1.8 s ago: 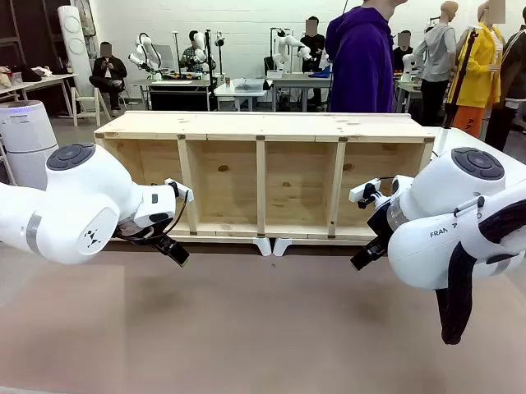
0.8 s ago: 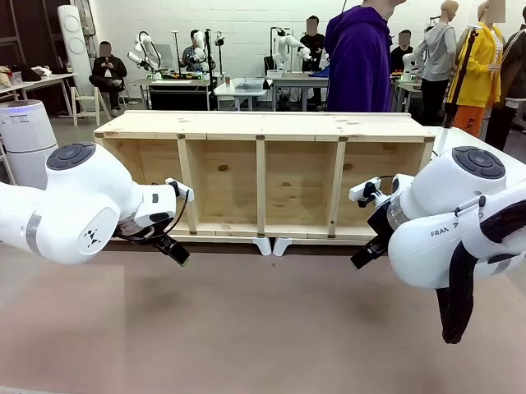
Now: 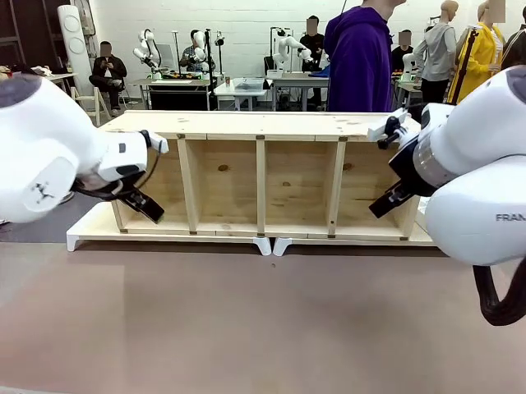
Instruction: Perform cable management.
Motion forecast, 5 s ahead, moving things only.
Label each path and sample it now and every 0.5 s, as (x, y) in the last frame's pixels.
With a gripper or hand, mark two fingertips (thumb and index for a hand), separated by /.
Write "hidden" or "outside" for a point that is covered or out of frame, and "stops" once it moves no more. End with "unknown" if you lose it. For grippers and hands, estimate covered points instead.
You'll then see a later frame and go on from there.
black power cord with plug: hidden (459, 181) (459, 181) (459, 181) (459, 181) (462, 160) (374, 105) (286, 50) hidden hidden hidden
hand on the left: outside outside outside outside outside (446, 98)/(451, 103) (367, 76)/(375, 80) (288, 54)/(298, 57) outside outside outside
robot's left gripper: (159, 219)/(131, 200) (107, 177)/(66, 156) (73, 168)/(26, 149) stops
robot's right gripper: (407, 189)/(375, 211) (452, 159)/(408, 184) (509, 147)/(452, 172) (505, 149)/(450, 174) stops

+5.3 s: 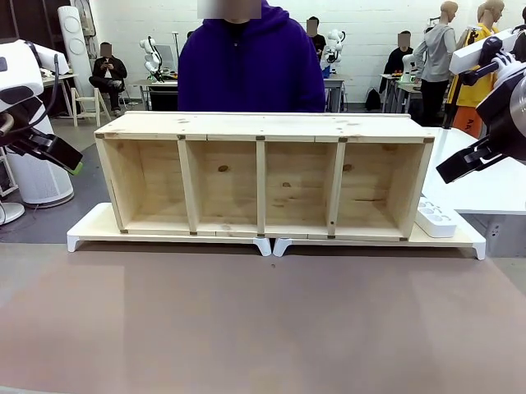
black power cord with plug: hidden hidden hidden hidden hidden (199, 251) (191, 264) (188, 272) stops
robot's right gripper: (505, 149)/(449, 174) (505, 149)/(449, 174) (505, 149)/(449, 174) (505, 149)/(449, 174) (505, 149)/(449, 174) (505, 149)/(449, 174) (505, 149)/(449, 174) (505, 149)/(449, 174) (505, 149)/(449, 174) (505, 149)/(449, 174) (431, 167)/(385, 189)

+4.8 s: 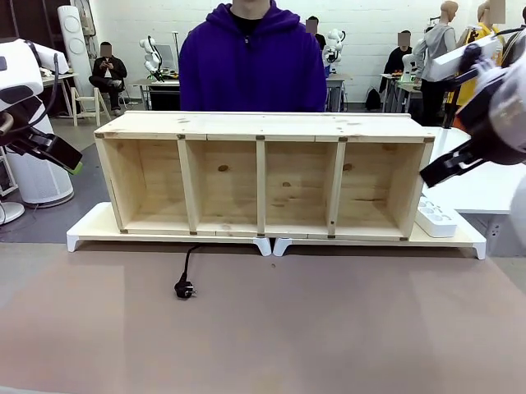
robot's right gripper: (478, 156)/(426, 180) (381, 182)/(336, 198) (305, 204)/(261, 208) (263, 218)/(223, 212) (258, 239)/(218, 232) (260, 234)/(220, 227) (240, 242)/(200, 238) (213, 258)/(175, 255) (194, 268)/(156, 269) (203, 269)/(166, 271) (202, 278)/(166, 278)

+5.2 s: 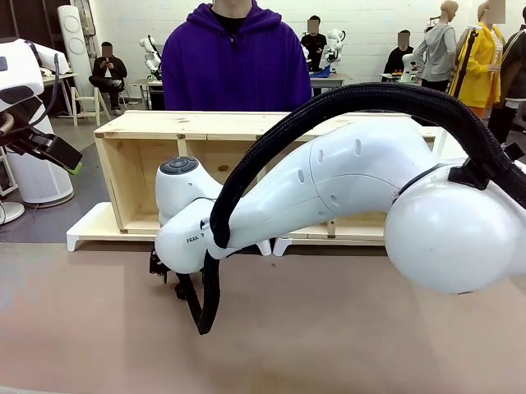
black power cord with plug: (186, 275) (186, 275) (187, 275) (190, 274) (189, 274) (190, 273) (191, 273) (212, 264) (247, 268) hidden hidden
robot's right gripper: (202, 281)/(167, 281) (200, 281)/(179, 283) (194, 281)/(186, 282) (192, 281)/(187, 282) (192, 281)/(187, 282) (192, 281)/(187, 282) (191, 280)/(186, 280) (214, 267)/(208, 267) (256, 273)/(249, 273) (274, 276)/(267, 276) (273, 277)/(267, 277)

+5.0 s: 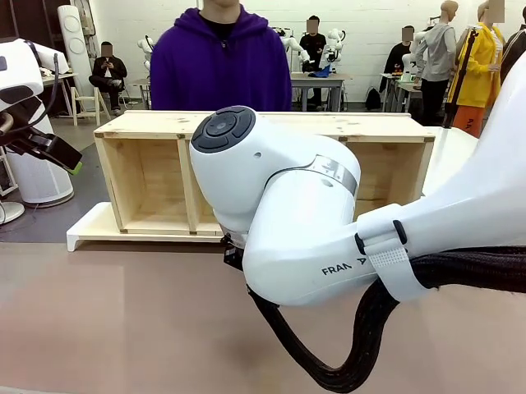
black power cord with plug: hidden hidden (319, 254) (355, 241) (364, 225) (372, 219) (372, 218) (374, 215) (379, 206) (385, 197) (387, 193)
robot's right gripper: (273, 277)/(267, 277) (311, 286)/(303, 286) (381, 274)/(372, 273) (441, 256)/(431, 254) (471, 223)/(461, 221) (501, 210)/(492, 208) (497, 208)/(488, 206) (502, 207)/(493, 206) outside/(519, 192) (521, 173)/(513, 173) (497, 158)/(490, 158)

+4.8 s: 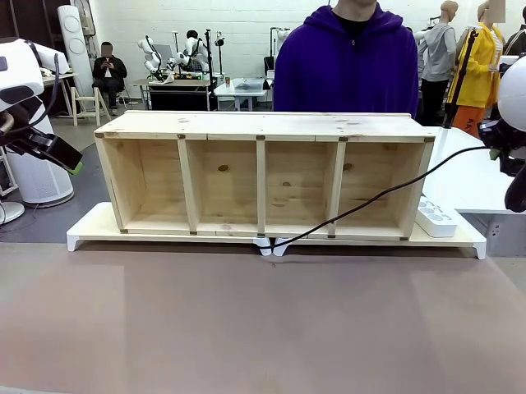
black power cord with plug: (388, 191) (387, 195) (384, 202) (381, 213) (379, 218) (379, 217) (379, 217) (379, 217) (379, 215) (379, 213) (379, 211)
hand on the right: outside outside outside outside outside outside outside (447, 146)/(444, 162) (453, 151)/(448, 161) (460, 158)/(454, 161) (457, 158)/(452, 162)
robot's right gripper: (504, 158)/(497, 158) (497, 165)/(490, 165) (494, 165)/(488, 165) (480, 175)/(474, 175) (479, 175)/(473, 175) (476, 169)/(470, 168) (476, 169)/(470, 169) (476, 169)/(470, 169) (476, 169)/(470, 169) (476, 169)/(470, 169) (485, 169)/(464, 169)

